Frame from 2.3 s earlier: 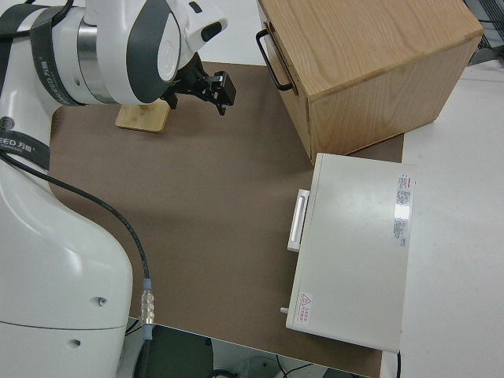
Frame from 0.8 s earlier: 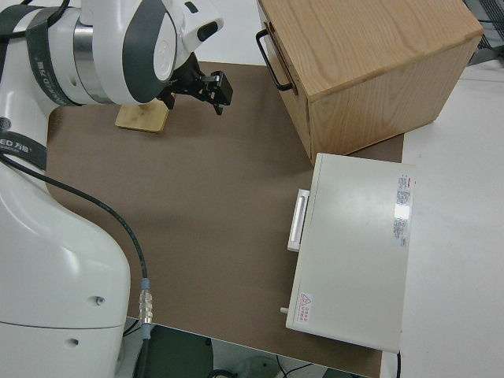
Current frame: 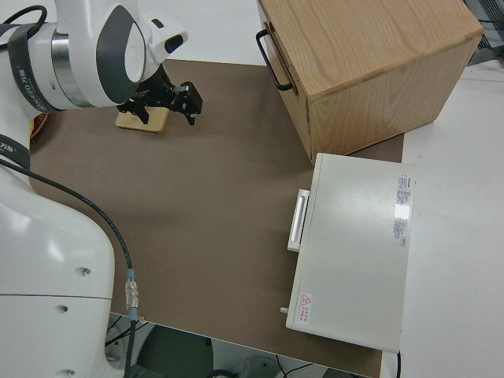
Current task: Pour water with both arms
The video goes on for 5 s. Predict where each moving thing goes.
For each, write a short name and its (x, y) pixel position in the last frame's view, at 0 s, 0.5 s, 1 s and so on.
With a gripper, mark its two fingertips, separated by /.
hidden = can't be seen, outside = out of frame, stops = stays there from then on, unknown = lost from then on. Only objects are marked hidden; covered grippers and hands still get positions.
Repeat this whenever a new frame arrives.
robot's right gripper: (192, 122)/(150, 121) (171, 122)/(132, 124) (163, 109)/(128, 111) (164, 91)/(132, 100) (165, 75)/(137, 84) (158, 78)/(144, 82) (153, 76)/(151, 77) (156, 73)/(154, 74) (164, 71)/(162, 72) (169, 71)/(167, 71) (175, 65)/(173, 66)

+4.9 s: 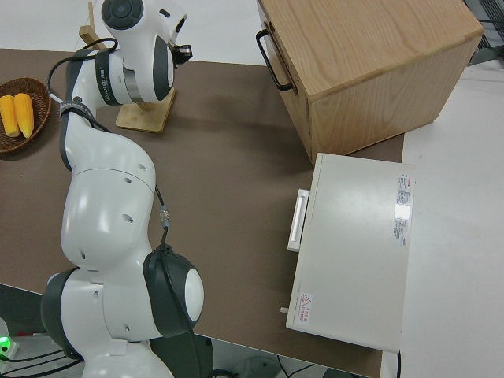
pink mug: hidden hidden hidden hidden hidden (153, 151) (119, 160) (85, 168) (69, 169) (63, 167) (66, 165)
robot's right gripper: (175, 66)/(173, 66) (186, 68)/(184, 68) (197, 70)/(195, 70) (208, 90)/(206, 91) (196, 128)/(195, 129) (162, 155)/(160, 155) (114, 173)/(112, 173) (82, 182)/(80, 181) (73, 175)/(72, 174) (65, 178)/(63, 177) (76, 177)/(60, 166)

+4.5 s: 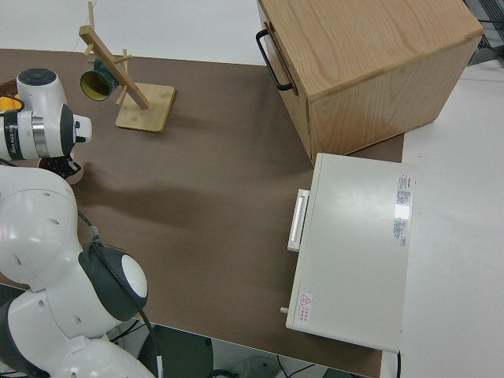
white bottle: hidden hidden hidden hidden hidden (14, 175) hidden hidden hidden (11, 164) (10, 161)
robot's left gripper: outside outside outside outside (11, 168)/outside (26, 184)/(8, 183) (32, 191)/(14, 189) (40, 194)/(22, 192) (46, 190)/(29, 188) (46, 189)/(28, 187) (49, 188)/(31, 185)
robot's right gripper: (65, 178)/(63, 177) (75, 177)/(62, 167) (73, 168)/(48, 150) (112, 146)/(81, 130) (187, 132)/(152, 126) (228, 121)/(190, 117) (233, 103)/(191, 103) (234, 96)/(191, 98) stops

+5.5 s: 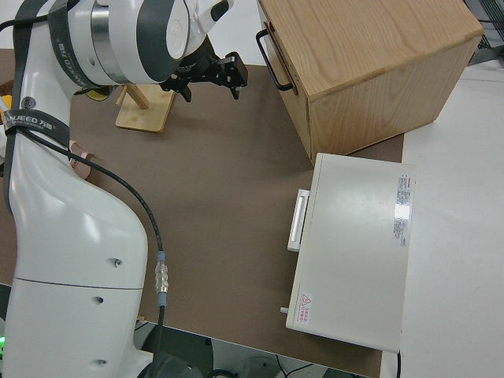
white bottle: (9, 156) (9, 154) (8, 151) (8, 149) (8, 148) (8, 146) (8, 143) (7, 138) (6, 132) (6, 132) (6, 137)
robot's left gripper: (49, 191)/(31, 188) (45, 193)/(26, 190) (46, 193)/(27, 190) (43, 194)/(25, 191) (43, 196)/(24, 192) (42, 195)/(23, 192) (39, 198)/(20, 194) (40, 193)/(20, 190) (45, 193)/(26, 190) stops

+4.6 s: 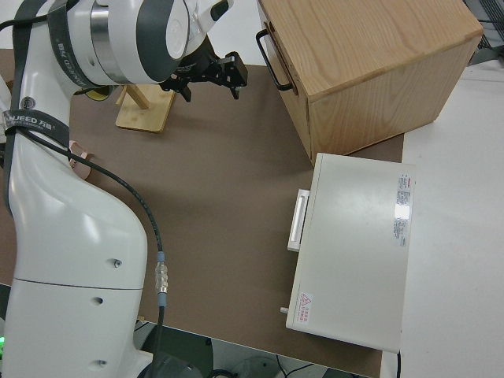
white bottle: (6, 132) (6, 138) (7, 146) (7, 149) (6, 151) hidden hidden hidden hidden hidden hidden
robot's left gripper: (45, 192)/(26, 190) (44, 192)/(24, 190) (43, 193)/(22, 191) (40, 195)/(19, 194) (32, 179)/(10, 180) outside outside outside outside outside outside

